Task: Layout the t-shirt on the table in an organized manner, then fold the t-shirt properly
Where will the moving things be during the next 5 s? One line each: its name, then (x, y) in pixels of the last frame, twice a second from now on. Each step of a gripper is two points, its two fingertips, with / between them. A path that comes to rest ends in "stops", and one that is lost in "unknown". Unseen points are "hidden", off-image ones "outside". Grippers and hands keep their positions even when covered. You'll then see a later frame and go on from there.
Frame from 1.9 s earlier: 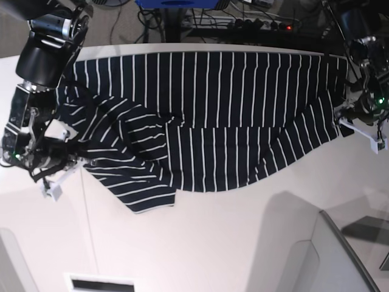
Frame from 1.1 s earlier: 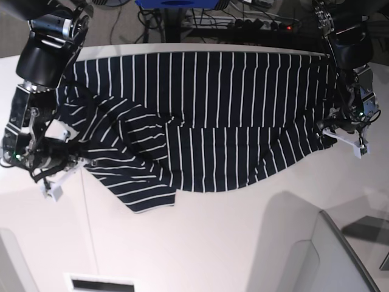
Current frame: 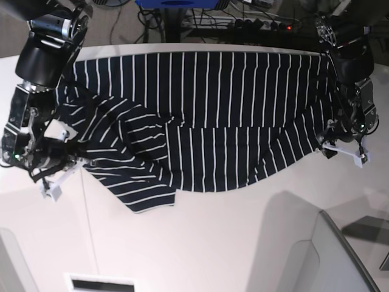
navy white-striped t-shirt: (193, 120) (193, 120) (195, 125) (198, 130) (198, 133) (194, 126) (189, 118) (185, 113) stops
robot's left gripper: (340, 138)/(323, 149) (334, 142)/(333, 143) (351, 181)/(349, 182) (360, 208)/(358, 208) (359, 206)/(358, 206) (352, 166)/(350, 167) (352, 146)/(350, 146) (349, 139)/(348, 140) (336, 126)/(335, 126) (335, 129)/(334, 129) (331, 119)/(329, 119)
robot's right gripper: (86, 163)/(86, 163) (86, 163)/(86, 163) (84, 183)/(84, 183) (72, 206)/(71, 206) (75, 204)/(75, 204) (82, 187)/(82, 187) (60, 165)/(59, 165) (62, 143)/(61, 143) (69, 136)/(54, 134) (83, 182)/(69, 178) (106, 171)/(93, 168)

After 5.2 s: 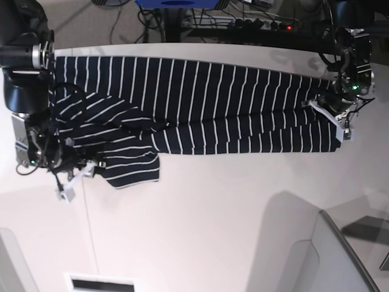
robot's left gripper: (322, 118)/(320, 118) (324, 117)/(323, 117) (324, 116)/(322, 116) (324, 115)/(323, 115) (324, 115)/(323, 115) (324, 116)/(323, 117) (325, 117)/(324, 117) (338, 120)/(327, 121) (363, 128)/(340, 132) (372, 126)/(350, 133) (369, 118)/(348, 125)
robot's right gripper: (105, 171)/(92, 169) (89, 182)/(75, 181) (99, 172)/(85, 171) (104, 173)/(89, 173) (112, 172)/(110, 172) (105, 181)/(104, 181) (108, 145)/(106, 145) (109, 115)/(107, 115) (118, 99)/(100, 101) (114, 123)/(114, 123) (98, 100)/(98, 100)

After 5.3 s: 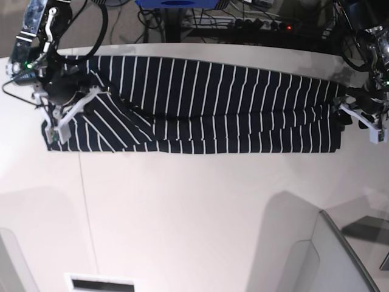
navy white-striped t-shirt: (188, 108) (188, 108) (204, 110) (220, 111) (227, 113) (220, 113) (213, 113) stops
robot's left gripper: (359, 125)/(337, 128) (357, 119)/(337, 126) (337, 123)/(315, 128) (326, 124)/(324, 124) (363, 132)/(361, 133) (312, 127)/(310, 127) (285, 141)/(283, 141) (273, 136)/(270, 136) (273, 138)/(270, 138) (273, 140)/(271, 140) (234, 142)/(219, 138)

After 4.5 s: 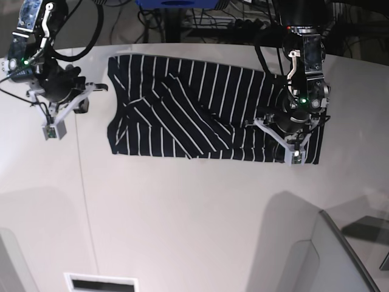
navy white-striped t-shirt: (213, 113) (213, 113) (213, 113) (213, 113) (213, 113) (211, 113) (206, 111) (178, 121) (170, 129) (184, 130) (199, 130)
robot's left gripper: (273, 140)/(271, 140) (234, 142)/(219, 138) (303, 135)/(303, 135) (359, 117)/(359, 117) (347, 118)/(347, 118) (318, 130)/(318, 130) (314, 125)/(314, 125) (267, 124)/(266, 124) (240, 131)/(240, 131) stops
robot's right gripper: (90, 115)/(90, 115) (90, 115)/(90, 115) (71, 116)/(65, 115) (118, 113)/(97, 104) (148, 106)/(128, 101) (162, 112)/(142, 107) (150, 108)/(148, 108) (117, 126)/(116, 125) (138, 145)/(136, 144) (182, 141)/(180, 140) (208, 137)/(206, 136)

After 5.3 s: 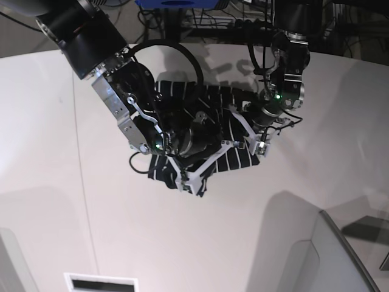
navy white-striped t-shirt: (204, 130) (205, 130) (208, 128) (208, 128) (209, 127) (210, 127) (210, 127) (210, 127) (211, 127) stops
robot's left gripper: (240, 129)/(240, 129) (259, 131)/(259, 131) (340, 112)/(340, 112) (343, 105)/(343, 105) (343, 105)/(343, 105) (343, 97)/(343, 97) (357, 97)/(357, 97) (355, 96)/(355, 96) (356, 98)/(355, 98) (356, 98)/(356, 98) (327, 116)/(327, 116)
robot's right gripper: (222, 146)/(220, 145) (222, 141)/(220, 141) (233, 137)/(231, 137) (236, 133)/(234, 133) (249, 137)/(233, 138) (288, 136)/(271, 140) (207, 156)/(207, 156) (207, 125)/(207, 125) (254, 106)/(254, 106) (226, 124)/(226, 124) (218, 132)/(218, 132)

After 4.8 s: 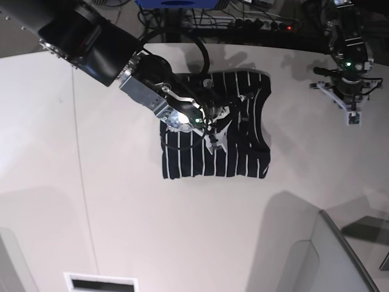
navy white-striped t-shirt: (213, 125) (213, 125) (213, 125) (213, 125) (214, 125) (214, 124) (214, 124) (214, 124) (214, 126) (216, 118) (216, 108)
robot's left gripper: (342, 104)/(342, 104) (295, 165)/(295, 165) (258, 161)/(258, 161) (279, 169)/(279, 169) (257, 158)/(256, 158) (274, 181)/(274, 181) (295, 127)/(285, 126) (271, 115)/(245, 117) (247, 117)/(237, 117) (252, 123)/(249, 121) (238, 130)/(237, 127)
robot's right gripper: (223, 105)/(223, 105) (187, 160)/(187, 160) (183, 154)/(183, 154) (181, 171)/(181, 171) (161, 170)/(161, 170) (147, 182)/(147, 182) (106, 159)/(106, 159) (102, 154)/(102, 154) (103, 147)/(103, 147) (82, 148)/(82, 148) (82, 146)/(82, 146)

